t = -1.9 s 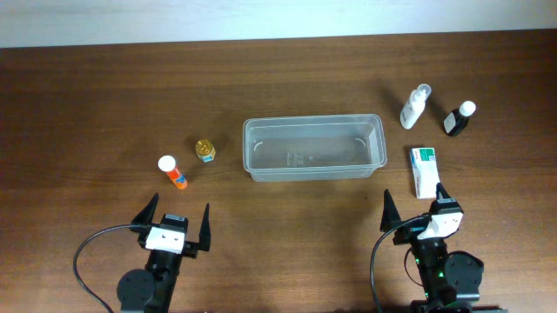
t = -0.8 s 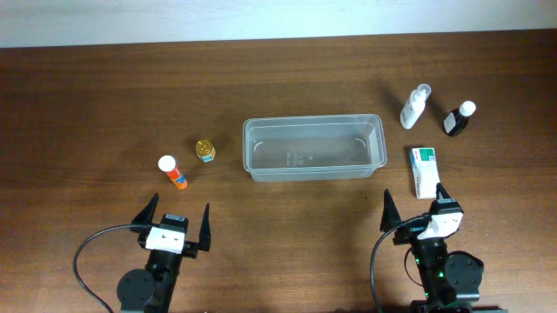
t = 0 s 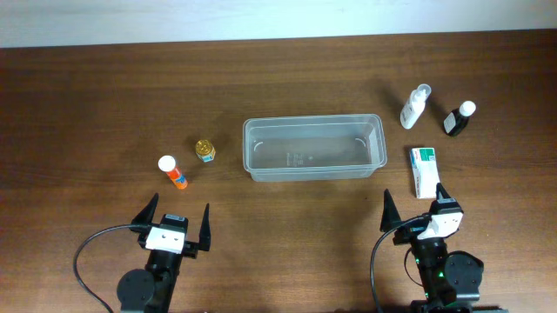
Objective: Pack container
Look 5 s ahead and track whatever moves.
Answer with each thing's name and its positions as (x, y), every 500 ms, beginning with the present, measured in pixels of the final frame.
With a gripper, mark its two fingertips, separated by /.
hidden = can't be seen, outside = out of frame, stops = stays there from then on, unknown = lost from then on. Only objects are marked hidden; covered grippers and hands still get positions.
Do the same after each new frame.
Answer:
robot's right gripper: (387, 191)/(431, 186) (387, 191)/(431, 186) (387, 191)/(431, 186) (387, 191)/(431, 186) (387, 191)/(431, 186) (387, 191)/(431, 187) (382, 191)/(421, 182) (427, 169)/(481, 174) (434, 168)/(481, 174) (419, 169)/(459, 172) (411, 171)/(449, 171)

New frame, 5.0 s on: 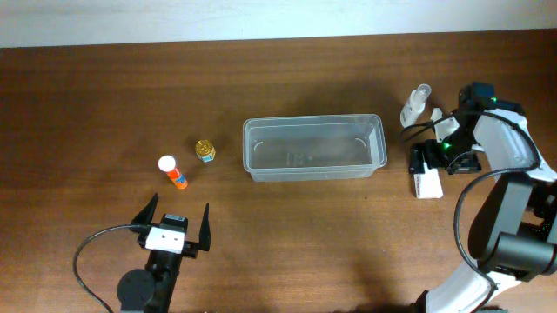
white and green medicine box: (426, 173) (426, 173) (426, 173) (427, 173) (427, 174) (428, 166) (409, 158) (368, 151) (337, 154) stops
robot's right gripper: (411, 171)/(448, 171) (407, 174)/(443, 174) (410, 175)/(439, 174) (415, 176)/(433, 176) (416, 178)/(429, 178) (418, 169)/(431, 170) (412, 160)/(424, 163) (382, 140)/(395, 141) (322, 126)/(337, 124) (349, 117)/(366, 117) (408, 92)/(431, 95)

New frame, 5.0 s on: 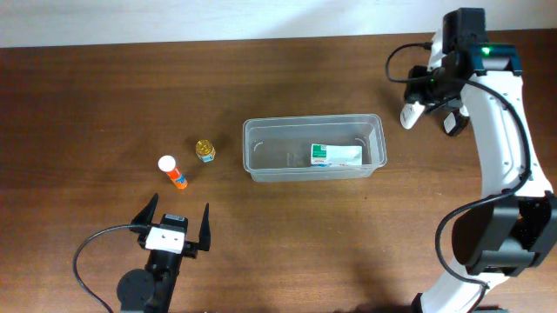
white spray bottle: (414, 107) (414, 107) (414, 107) (414, 107) (414, 111) (388, 104) (334, 104) (283, 131) (273, 142) (267, 145) (263, 146)
robot's right gripper: (406, 94)/(428, 97) (415, 87)/(438, 89) (406, 101)/(427, 102) (409, 102)/(420, 102) (410, 105)/(419, 105) (415, 84)/(426, 84) (323, 96)/(334, 94) (273, 126)/(283, 125) (268, 136)/(278, 135) (262, 135)/(272, 134) (257, 134)/(267, 133)

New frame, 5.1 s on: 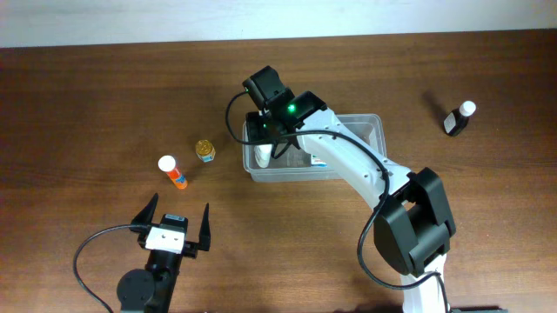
dark bottle with white cap: (458, 119) (458, 119) (458, 119) (458, 119) (458, 119) (458, 119) (458, 119) (458, 119) (458, 121) (459, 123) (470, 99)
robot's right gripper: (255, 131)/(265, 130) (251, 125)/(261, 124) (245, 120)/(262, 118) (336, 70)/(373, 70) (468, 82)/(515, 92) (461, 98)/(500, 105) (446, 113)/(478, 118) (448, 117)/(469, 120) (451, 115)/(464, 117) (452, 120)/(461, 122) (462, 91)/(472, 93)

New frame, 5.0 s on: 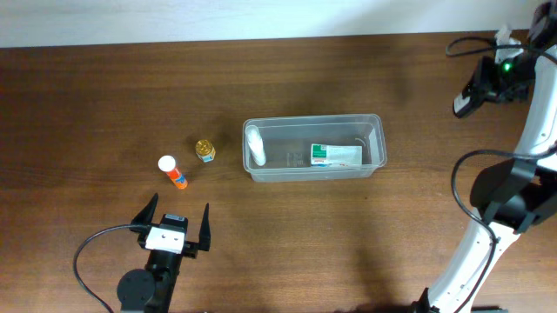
dark bottle with white cap: (470, 99) (379, 90) (291, 153) (275, 170) stops
robot's left gripper: (159, 195)/(205, 205) (159, 195)/(205, 205) (159, 195)/(205, 205) (159, 195)/(205, 205) (159, 195)/(205, 205) (159, 195)/(205, 205) (158, 195)/(205, 205) (165, 194)/(211, 207) (166, 189)/(212, 206) (161, 132)/(205, 150) (166, 139)/(206, 144)
robot's right gripper: (462, 91)/(472, 93) (372, 74)/(383, 74) (286, 118)/(298, 115) (284, 130)/(295, 127) (326, 106)/(338, 106) (426, 101)/(441, 107) (412, 125)/(447, 140) stops

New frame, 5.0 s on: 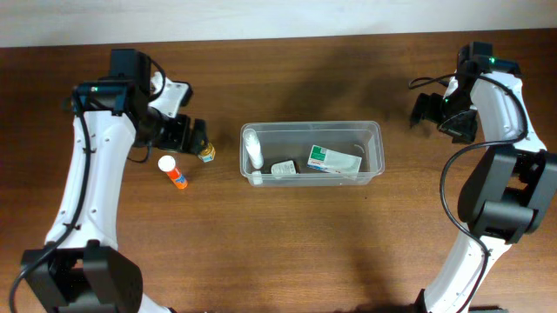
orange tube with white cap: (173, 172) (173, 172) (173, 172) (173, 172) (173, 172) (173, 172) (173, 174) (173, 167) (172, 129) (225, 112) (271, 118)
robot's left gripper: (166, 139)/(206, 144) (148, 153)/(191, 151) (144, 171)/(186, 165) (148, 165)/(190, 157) (154, 174)/(193, 166) (163, 172)/(184, 168) (167, 174)/(180, 171) (169, 176)/(178, 174) (159, 134)/(170, 131) (221, 109)/(232, 109) (272, 111)/(282, 113)

